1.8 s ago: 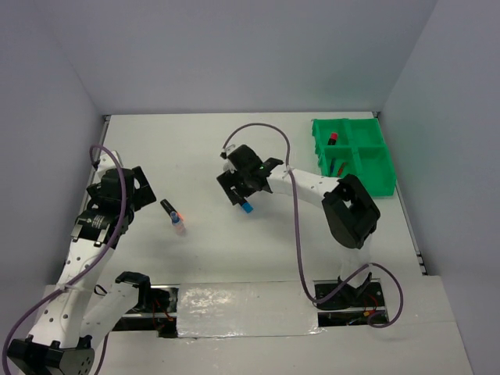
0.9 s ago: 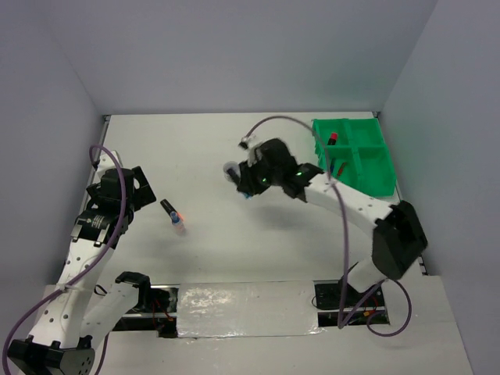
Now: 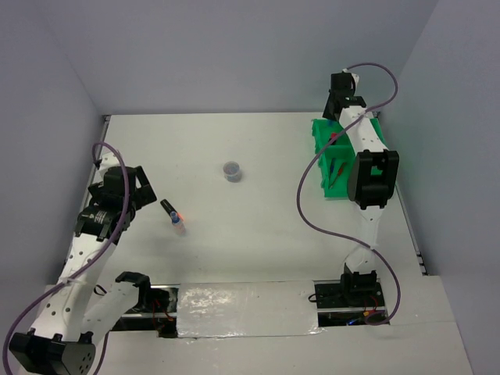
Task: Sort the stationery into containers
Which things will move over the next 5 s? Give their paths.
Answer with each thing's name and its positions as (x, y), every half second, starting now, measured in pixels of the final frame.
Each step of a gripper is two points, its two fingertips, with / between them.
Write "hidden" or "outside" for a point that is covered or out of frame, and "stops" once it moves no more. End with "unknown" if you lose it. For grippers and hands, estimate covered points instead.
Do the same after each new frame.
black highlighter with blue cap: (333, 116) (328, 136) hidden (328, 136) stops
black highlighter with orange cap: (172, 210) (172, 210) (172, 210) (172, 210) (177, 207) (208, 185) (230, 170) (246, 162) (263, 154) hidden (324, 135)
robot's left gripper: (117, 202)/(145, 191) (116, 204)/(142, 190) (144, 211)/(164, 194) (159, 219)/(174, 205) (165, 209)/(170, 204) (194, 158)/(200, 154) (229, 167)/(236, 164) (223, 171)/(244, 162) (159, 158)/(187, 144) (137, 204)/(168, 203) (136, 205)/(167, 204)
robot's right gripper: (330, 116)/(336, 118) (322, 116)/(340, 122) (282, 142)/(305, 139) (283, 176)/(304, 171) (278, 184)/(297, 177) (249, 190)/(263, 182) (229, 186)/(243, 179) (232, 180)/(235, 179) (308, 147)/(311, 147) (331, 123)/(334, 125) (325, 123)/(341, 129)

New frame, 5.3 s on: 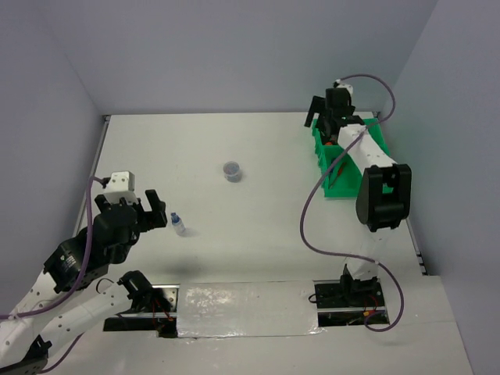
small clear round tub: (232, 172) (232, 172) (232, 172) (233, 172) (234, 172) (235, 171) hidden hidden hidden hidden (357, 132)
robot's left gripper: (132, 205)/(163, 202) (128, 205)/(160, 201) (129, 204)/(160, 201) (130, 205)/(161, 201) (130, 205)/(161, 201) (131, 205)/(161, 201) (130, 205)/(160, 201) (127, 205)/(158, 201) (131, 205)/(161, 202) (127, 205)/(157, 201) (104, 213)/(134, 200)
robot's right gripper: (309, 122)/(332, 128) (215, 159)/(236, 150) (223, 172)/(242, 163) (229, 175)/(244, 168) (223, 168)/(242, 160) (224, 173)/(241, 165) (240, 168)/(255, 162) (359, 114)/(372, 122) (353, 119)/(371, 128) (320, 113)/(343, 121) (193, 226)/(208, 202)

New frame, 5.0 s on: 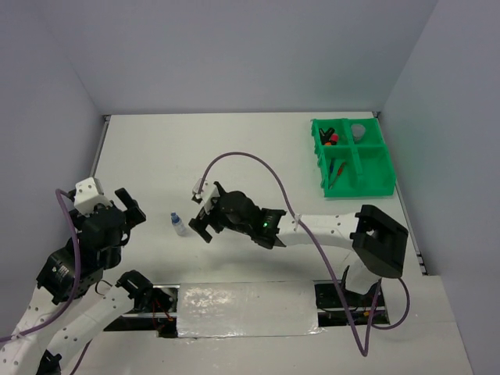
clear bottle with blue cap: (178, 224) (178, 224) (184, 224) hidden hidden hidden hidden (368, 173) hidden (381, 173) (381, 173)
robot's left gripper: (104, 213)/(134, 200) (103, 214)/(133, 200) (107, 212)/(137, 200) (106, 212)/(137, 200) (104, 212)/(134, 201) (107, 210)/(137, 200) (107, 210)/(137, 200) (107, 210)/(137, 200) (110, 209)/(140, 199) (115, 206)/(146, 195) (101, 210)/(131, 196)
robot's right gripper: (192, 225)/(206, 202) (172, 230)/(182, 207) (171, 217)/(172, 216) (271, 135)/(277, 134) (373, 124)/(378, 128) (381, 136)/(386, 139) (372, 136)/(379, 140) (368, 129)/(389, 142) (326, 121)/(351, 130) (331, 172)/(360, 170) (354, 199)/(383, 198)

